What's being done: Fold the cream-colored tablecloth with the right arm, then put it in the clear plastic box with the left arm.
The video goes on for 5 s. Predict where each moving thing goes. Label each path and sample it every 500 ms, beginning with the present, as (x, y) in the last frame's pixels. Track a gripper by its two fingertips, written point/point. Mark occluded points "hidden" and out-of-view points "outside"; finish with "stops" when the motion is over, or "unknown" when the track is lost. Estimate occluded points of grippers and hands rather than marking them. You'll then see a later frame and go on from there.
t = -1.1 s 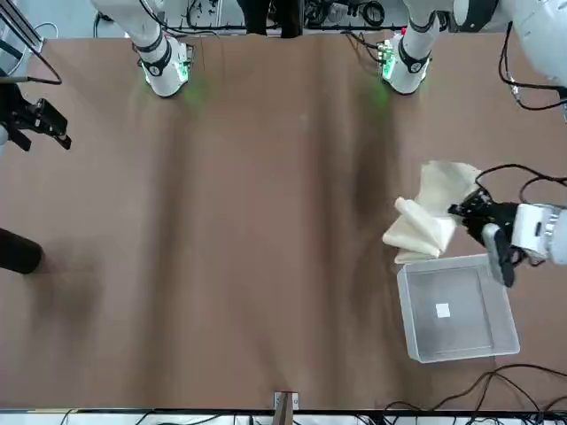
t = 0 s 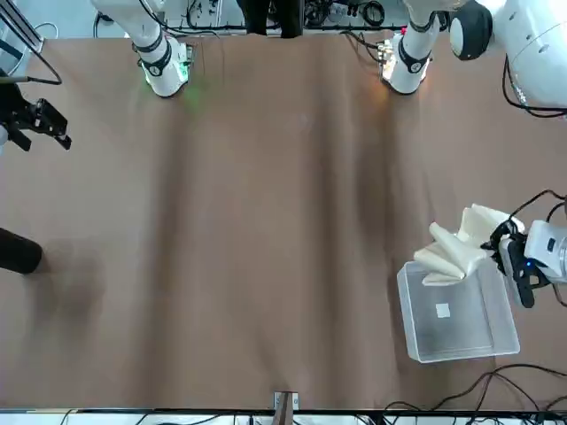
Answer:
cream-colored tablecloth: (463, 245) (459, 271) (454, 297) (450, 322) (446, 305) (442, 287) (442, 307) (445, 316) (449, 322) (455, 322) (455, 322)
right gripper: (481, 245)/(485, 248) (476, 264)/(480, 267) (472, 283)/(475, 286) (467, 302)/(470, 305) (464, 290)/(467, 294) (461, 278)/(464, 282) (458, 291)/(462, 294) (457, 298)/(462, 302) (455, 305)/(462, 309) (455, 295)/(483, 300) (446, 251)/(479, 254)

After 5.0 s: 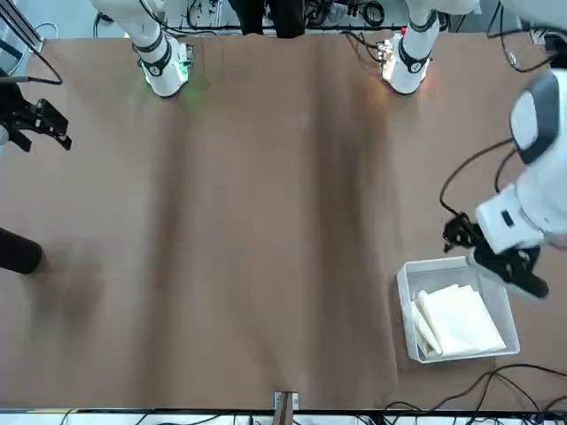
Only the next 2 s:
right gripper: (446, 251)/(479, 254) (440, 204)/(476, 205) (447, 174)/(484, 174) (473, 172)/(511, 171) (488, 170)/(526, 169)

